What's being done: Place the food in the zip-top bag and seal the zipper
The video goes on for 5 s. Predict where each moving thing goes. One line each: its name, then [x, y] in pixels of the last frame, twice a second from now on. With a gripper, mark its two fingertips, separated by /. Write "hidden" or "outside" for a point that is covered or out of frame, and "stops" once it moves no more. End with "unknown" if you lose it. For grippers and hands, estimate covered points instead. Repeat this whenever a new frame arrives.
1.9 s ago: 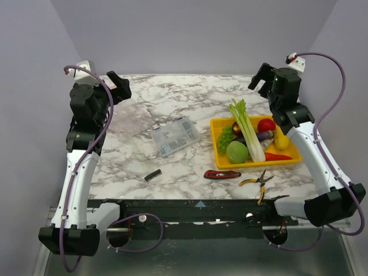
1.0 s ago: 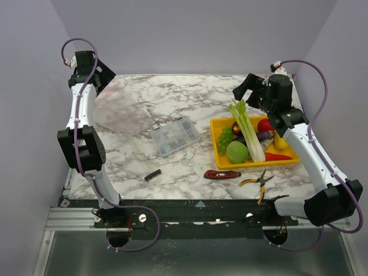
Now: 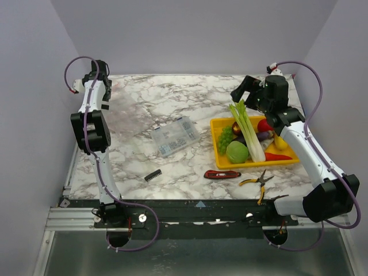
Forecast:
clear zip-top bag: [121, 112] [121, 128] [117, 136] [114, 137] [112, 137] [111, 140] [111, 138] [119, 129] [150, 120] [164, 119] [167, 120]
robot's left gripper: [104, 108]/[106, 91] [108, 138]/[118, 124] [96, 148]/[112, 136] [100, 111]/[118, 103] [112, 123]/[128, 115] [124, 138]/[134, 129] [128, 138]/[129, 138] [127, 111]/[127, 111] [155, 115]/[156, 115] [167, 118]/[168, 118] [170, 119]/[170, 120]
robot's right gripper: [233, 93]/[251, 99] [232, 96]/[250, 102] [231, 98]/[247, 104] [230, 100]/[247, 106] [230, 100]/[247, 105] [233, 100]/[249, 106] [230, 102]/[246, 108] [207, 113]/[224, 117] [198, 99]/[213, 105] [176, 89]/[191, 96] [168, 87]/[177, 90]

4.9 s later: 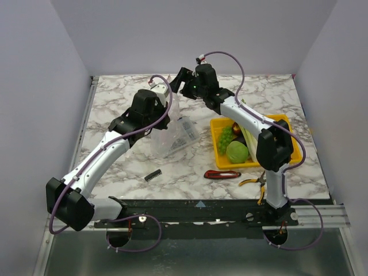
clear zip-top bag: [166, 120] [171, 122] [180, 125] [188, 127] [192, 128] [193, 128] [192, 127] [156, 99] [134, 92] [145, 109] [152, 113]
robot's left gripper: [169, 119]/[170, 119] [169, 120]/[179, 123] [159, 116]/[165, 111] [162, 119]/[163, 106] [159, 119]/[160, 104] [159, 116]/[160, 101] [166, 110]/[166, 109] [148, 73]/[148, 72] [133, 88]/[134, 88] [151, 105]/[151, 105] [157, 109]/[158, 109]
robot's right gripper: [168, 87]/[180, 92] [170, 91]/[170, 91] [181, 87]/[181, 87] [187, 101]/[187, 101] [189, 107]/[189, 107] [190, 108]/[190, 108] [190, 108]/[191, 108] [198, 108]/[212, 98] [192, 107]/[206, 107] [172, 100]/[184, 104] [166, 104]/[175, 106]

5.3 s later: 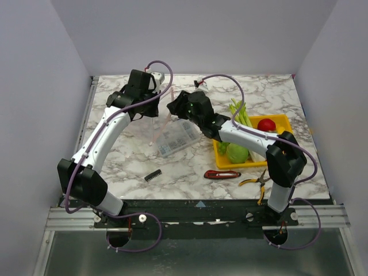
clear zip-top bag: [151, 116] [153, 115] [153, 113] [151, 113] [150, 113] [150, 113] [150, 113] [150, 114] [146, 121] [143, 128] [140, 133]
green celery bunch: [248, 131] [248, 131] [248, 131] [248, 131] [248, 131] [248, 131] [247, 131] [247, 131] [245, 108] [212, 88] [176, 91]
robot's left gripper: [158, 112]/[158, 112] [152, 114]/[159, 116] [154, 113]/[155, 113] [149, 111]/[150, 111] [149, 111]/[149, 111] [149, 111]/[150, 111] [149, 110]/[150, 111] [150, 111]/[150, 111] [148, 118]/[149, 118] [149, 122]/[149, 121] [150, 123]/[150, 123]
robot's right gripper: [168, 106]/[174, 107] [172, 109]/[172, 109] [171, 107]/[171, 107] [171, 108]/[189, 107] [222, 112]/[243, 109] [229, 116]/[248, 111] [232, 115]/[247, 112] [239, 112]/[240, 112] [240, 87]/[242, 87] [217, 61]/[218, 61] [175, 72]/[176, 72]

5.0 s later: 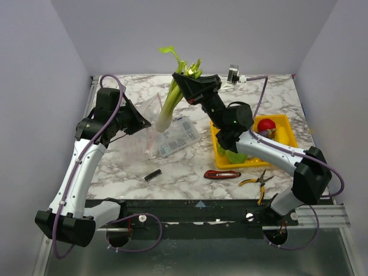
clear zip-top bag: [140, 133] [141, 133] [144, 132] [148, 128] [151, 126] [150, 126] [149, 124] [149, 120] [149, 123] [149, 126] [148, 128]
green celery bunch: [176, 91] [178, 82] [171, 96] [166, 112] [160, 122] [154, 129] [149, 130] [147, 129] [146, 136] [147, 140] [147, 143]
robot's left gripper: [150, 123]/[150, 123] [150, 122]/[150, 122] [153, 119]/[153, 119] [153, 115]/[154, 115] [154, 112]/[154, 112] [152, 112]/[152, 111] [146, 109]/[147, 109] [142, 107]/[142, 107] [145, 113]/[145, 113] stops
robot's right gripper: [175, 72]/[176, 71] [180, 61]/[180, 61] [170, 77]/[171, 76] [164, 91]/[165, 91] [157, 105]/[159, 104] [150, 113]/[156, 112] [144, 114]/[155, 112] [141, 112]/[158, 106] [156, 116]/[172, 115] [151, 133]/[162, 134] [138, 150]/[149, 146]

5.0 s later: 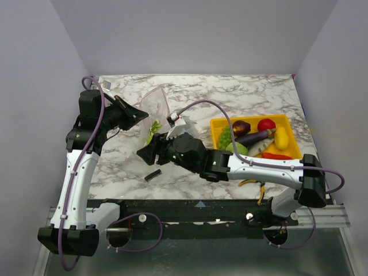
clear zip-top bag: [148, 128] [147, 127] [133, 134] [125, 135] [127, 130] [129, 130] [133, 132] [138, 132] [143, 134] [147, 135] [147, 135]
green celery bunch: [147, 143] [145, 144] [141, 144] [128, 137] [130, 131] [130, 134] [134, 136] [139, 137] [144, 139] [147, 140] [147, 140]
robot's left gripper: [147, 113]/[147, 113] [145, 115]/[146, 115] [124, 108]/[124, 108] [115, 117]/[115, 116] [115, 113]/[116, 112] [123, 114]/[123, 114] [128, 113]/[128, 113] [136, 113]/[136, 113] [141, 115]/[141, 115] [147, 118]/[148, 118] [147, 119]/[148, 119]
robot's right gripper: [138, 150]/[150, 147] [141, 146]/[144, 145] [132, 125]/[133, 125] [126, 128]/[127, 127] [128, 137]/[128, 137] [130, 140]/[140, 134] [189, 115]/[207, 113] [243, 126]/[260, 137] [255, 124]/[267, 138] [254, 125]/[263, 139] [258, 130]/[262, 137]

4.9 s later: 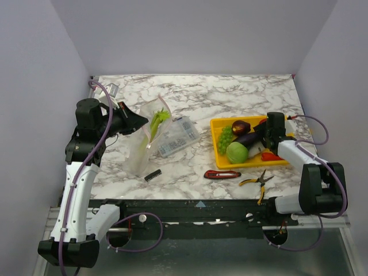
purple eggplant: [253, 138] [255, 134] [266, 107] [190, 92] [177, 99] [164, 107] [157, 124] [155, 150] stops
robot's right gripper: [257, 128]/[263, 137] [266, 127]/[268, 131] [272, 97]/[275, 100] [190, 81]/[194, 81] [157, 98]/[162, 97] [163, 96]/[168, 96] [152, 108]/[169, 107] [160, 104]/[179, 103] [233, 105]/[250, 110] [264, 132]/[275, 144] [263, 136]/[273, 147]

